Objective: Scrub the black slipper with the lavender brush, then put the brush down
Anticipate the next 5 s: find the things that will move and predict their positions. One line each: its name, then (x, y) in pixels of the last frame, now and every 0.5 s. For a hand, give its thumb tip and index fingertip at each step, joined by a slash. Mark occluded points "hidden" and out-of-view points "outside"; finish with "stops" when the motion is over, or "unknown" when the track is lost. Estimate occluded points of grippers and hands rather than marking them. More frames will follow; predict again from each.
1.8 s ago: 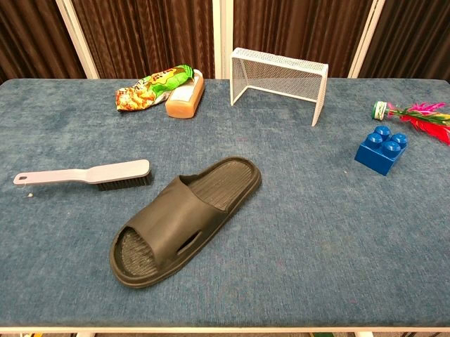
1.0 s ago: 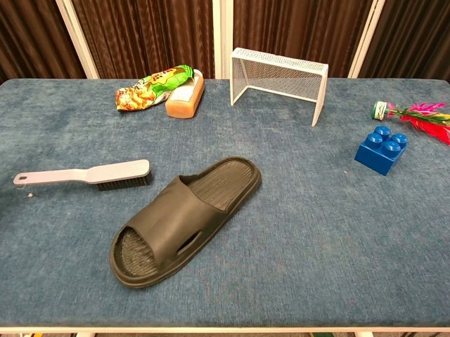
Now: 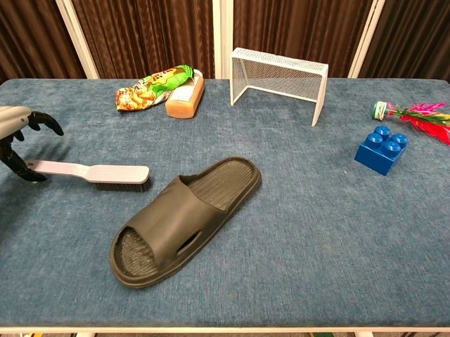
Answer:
lavender brush: (99, 175) (97, 175) (96, 175) (96, 175) (99, 175) (101, 171) (105, 169) (111, 124) (106, 129) (96, 173) (105, 189)
left hand: (46, 179)/(62, 134) (44, 192)/(61, 154) (44, 202)/(60, 171) (50, 210)/(56, 183) (56, 211)/(67, 187) (63, 192)/(60, 177) (73, 186)/(59, 177) (86, 151)/(69, 149) (55, 158)/(56, 158) (33, 191)/(38, 190) (41, 203)/(46, 201)
right hand: outside outside outside outside outside outside outside outside (421, 160)/(368, 105) (331, 190)/(265, 136) (263, 200)/(203, 159)

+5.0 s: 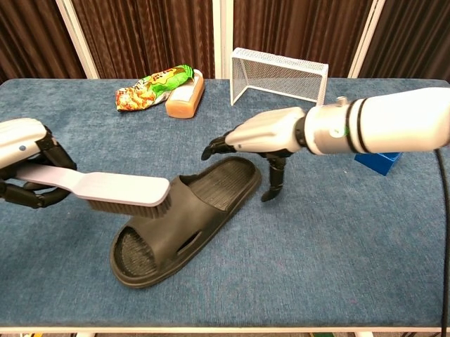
lavender brush: (105, 189) (124, 194) (134, 186) (124, 186) (119, 175) (132, 183) (132, 182) (125, 165) (139, 160) (134, 170) (112, 176)
black slipper: (182, 222) (176, 219) (177, 195) (178, 191) (178, 189) (175, 191) (175, 193) (176, 192) (175, 192) (176, 189) (182, 186)
left hand: (41, 203)/(46, 201) (61, 206)/(65, 205) (75, 198)/(78, 196) (85, 181)/(93, 172) (92, 168)/(104, 154) (104, 174)/(117, 159) (103, 169)/(114, 154) (94, 152)/(103, 138) (107, 147)/(115, 133) (100, 167)/(107, 151) (70, 177)/(78, 166)
right hand: (263, 200)/(203, 159) (244, 193)/(195, 163) (243, 177)/(203, 146) (242, 177)/(205, 145) (241, 177)/(205, 145) (239, 178)/(203, 147) (238, 180)/(202, 148) (240, 180)/(204, 148) (241, 181)/(205, 148) (241, 177)/(206, 146) (246, 175)/(211, 143)

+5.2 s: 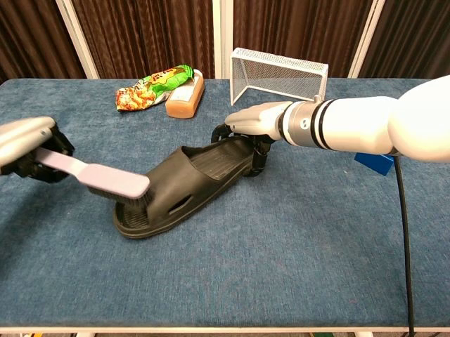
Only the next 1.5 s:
lavender brush: (102, 178) (84, 140) (95, 159) (99, 146)
black slipper: (185, 185) (191, 197) stops
left hand: (56, 179)/(65, 171) (39, 150)/(46, 145) (51, 158)/(56, 140) (34, 163)/(46, 106)
right hand: (248, 174)/(213, 143) (263, 187)/(215, 137) (305, 134)/(252, 72) (401, 107)/(354, 34)

